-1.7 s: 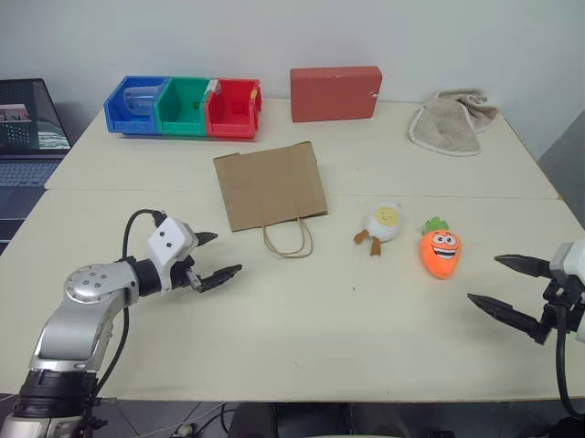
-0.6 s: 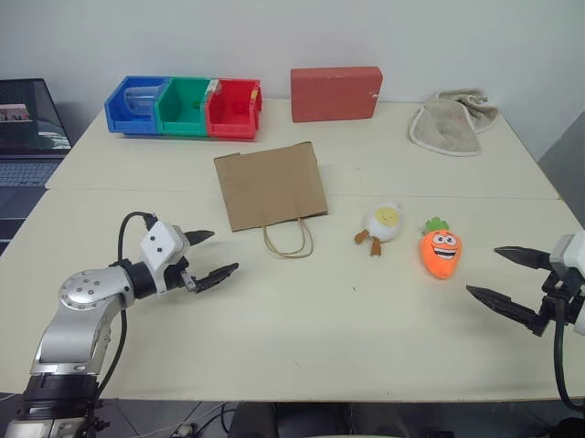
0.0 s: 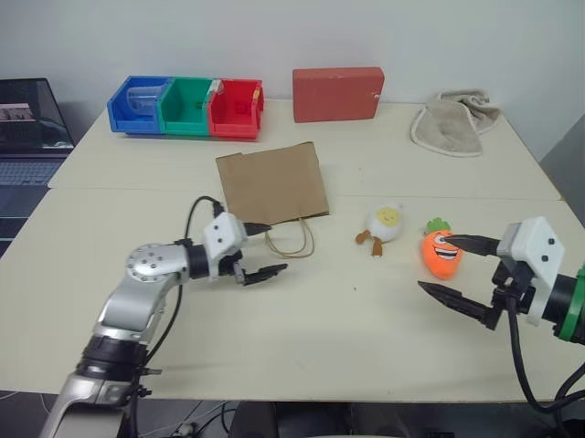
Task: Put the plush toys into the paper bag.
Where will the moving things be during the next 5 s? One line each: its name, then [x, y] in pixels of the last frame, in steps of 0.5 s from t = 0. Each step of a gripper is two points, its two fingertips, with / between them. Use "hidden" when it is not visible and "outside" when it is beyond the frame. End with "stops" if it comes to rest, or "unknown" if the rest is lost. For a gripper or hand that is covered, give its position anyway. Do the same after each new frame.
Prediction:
brown paper bag: [271, 187] [274, 188] [276, 189] [282, 193] [296, 204] [308, 212] [309, 211] [309, 210] [308, 206] [307, 201] [305, 201]
left gripper: [272, 227]/[288, 266] [285, 235]/[295, 259] [298, 242]/[302, 252] [311, 245]/[313, 249] [333, 242]/[334, 245] [351, 233]/[352, 236] [352, 221]/[352, 224] [351, 210]/[352, 214] [345, 170]/[346, 174] [341, 126]/[342, 130] [346, 149]/[346, 153]
right gripper: [442, 238]/[418, 282] [436, 247]/[410, 290] [429, 256]/[402, 298] [415, 257]/[392, 292] [384, 251]/[373, 269] [351, 243]/[348, 246] [340, 244]/[337, 248] [327, 245]/[324, 248] [317, 244]/[315, 248] [317, 242]/[314, 246] [319, 238]/[316, 242]

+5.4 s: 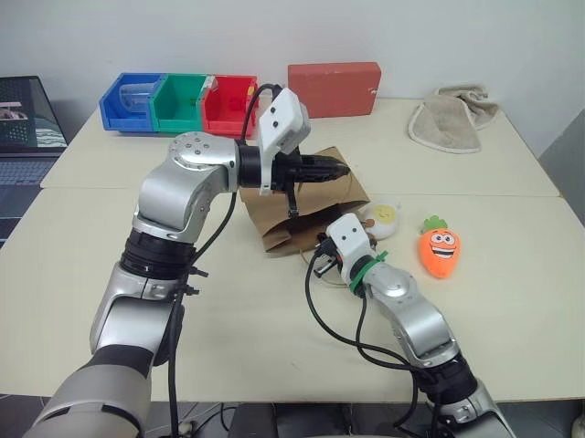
brown paper bag: [304, 202] [305, 203] [302, 202] [304, 201] [307, 199] [312, 200] [316, 202] stops
fried egg plush toy: [378, 224] [378, 224] [375, 224] [377, 231] [380, 241] [357, 244] [340, 227] stops
left gripper: [349, 168]/[350, 172] [352, 188]/[353, 192] [342, 199]/[343, 203] [346, 194]/[346, 198] [350, 188]/[351, 192] [356, 185]/[357, 189] [358, 185]/[359, 189] [360, 184]/[361, 188] stops
right gripper: [321, 235]/[318, 239] [343, 235]/[332, 245] [411, 226]/[386, 259] [393, 231]/[378, 255] [388, 243]/[382, 255] [362, 247]/[360, 254] [346, 230]/[343, 239] [364, 234]/[355, 259] [382, 238]/[368, 279] [456, 263]/[440, 298] [450, 257]/[443, 269]

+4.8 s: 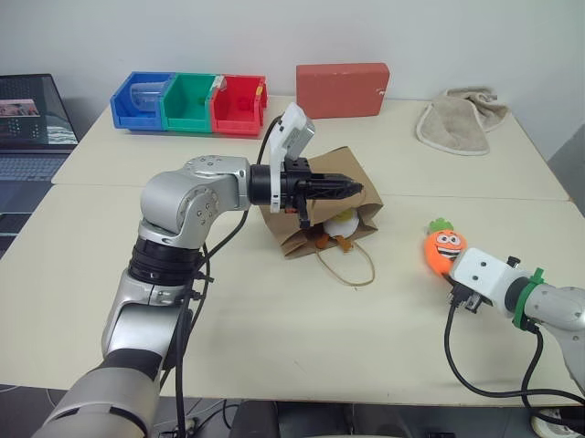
brown paper bag: [319, 202] [319, 202] [320, 203] [318, 203] [325, 199] [327, 198] [328, 199] [327, 199] [328, 199] [330, 199] [355, 189]
fried egg plush toy: [339, 224] [339, 224] [339, 224] [337, 222] [339, 215] [339, 214] [338, 214] [338, 214] [338, 214] [339, 213] [362, 198]
orange carrot plush toy: [444, 249] [442, 243] [365, 230] [322, 221] [314, 210] [315, 209] [315, 208] [314, 208] [314, 208] [314, 207] [329, 192]
left gripper: [363, 185]/[364, 189] [362, 186]/[363, 190] [359, 176]/[360, 180] [359, 171]/[360, 174] [364, 170]/[365, 173] [362, 167]/[363, 171] [361, 166]/[362, 169] [359, 165]/[360, 168] [360, 162]/[361, 165] [359, 153]/[360, 157] [374, 110]/[374, 114]
right gripper: [451, 260]/[442, 275] [449, 253]/[444, 261] [376, 236]/[372, 243] [330, 221]/[325, 229] [318, 211]/[313, 220] [335, 203]/[311, 232] [360, 223]/[339, 264] [386, 255]/[363, 286] [376, 251]/[358, 265] [374, 250]/[368, 255] [405, 207]/[403, 211]

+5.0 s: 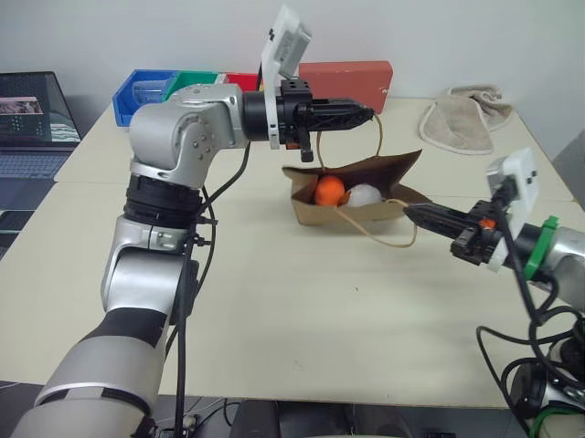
brown paper bag: [355, 189] [361, 192] [363, 190] [362, 190] [360, 190] [359, 189] [359, 188] [359, 188] [358, 189] [362, 192] [368, 195]
left gripper: [374, 110]/[374, 114] [383, 110]/[394, 124] [343, 93]/[361, 118] [309, 133]/[329, 155] [301, 146]/[317, 167] [299, 147]/[313, 168] [283, 144]/[296, 167] [279, 159]/[289, 177] [302, 179]/[308, 186] [304, 180]/[311, 190] [296, 171]/[309, 190]
right gripper: [405, 207]/[403, 211] [435, 180]/[416, 186] [476, 162]/[441, 179] [442, 196]/[413, 233] [430, 211]/[403, 254] [422, 213]/[395, 258] [417, 202]/[388, 247] [416, 202]/[384, 245] [413, 211]/[383, 255] stops

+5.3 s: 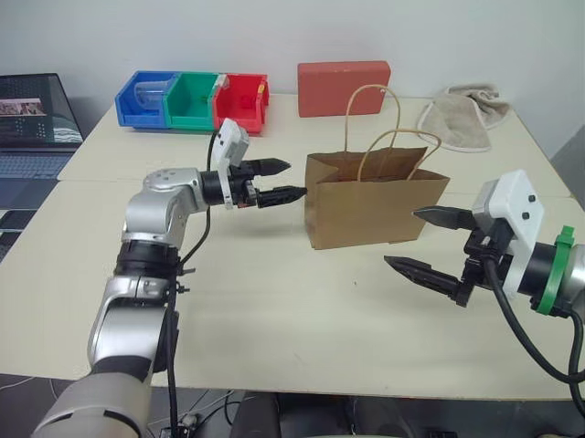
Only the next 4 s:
brown paper bag: [371, 197] [371, 199] [371, 202] [371, 204] [371, 208] [371, 212] [378, 224] [384, 231] [388, 235]
left gripper: [292, 165]/[308, 191] [303, 169]/[316, 195] [311, 179]/[320, 208] [319, 190]/[324, 221] [330, 191]/[335, 210] [337, 196]/[340, 199] [320, 194]/[325, 207] [297, 189]/[305, 213] [262, 186]/[273, 217]
right gripper: [412, 213]/[384, 257] [410, 214]/[383, 260] [410, 216]/[383, 262] [410, 218]/[383, 265] [417, 214]/[387, 262] [424, 211]/[391, 258] [459, 213]/[426, 263] [488, 209]/[453, 260] [522, 208]/[489, 259]

